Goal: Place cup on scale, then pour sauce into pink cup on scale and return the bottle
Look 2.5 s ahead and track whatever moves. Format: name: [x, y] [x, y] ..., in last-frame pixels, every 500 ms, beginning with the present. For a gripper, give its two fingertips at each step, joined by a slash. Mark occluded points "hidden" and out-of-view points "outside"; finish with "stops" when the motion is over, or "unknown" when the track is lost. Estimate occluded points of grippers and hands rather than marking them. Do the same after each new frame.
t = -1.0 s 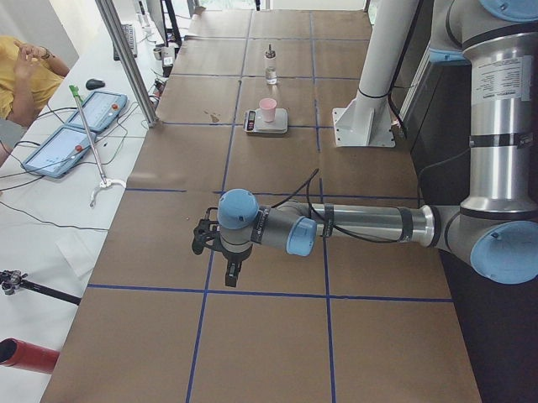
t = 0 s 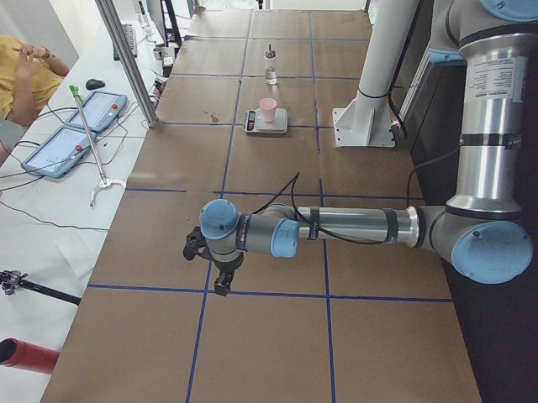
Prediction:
robot's left gripper: [227, 288]/[239, 261] [218, 282]/[230, 254] [219, 281]/[231, 254] [219, 281]/[232, 254] [218, 279]/[231, 251] [214, 272]/[227, 244]

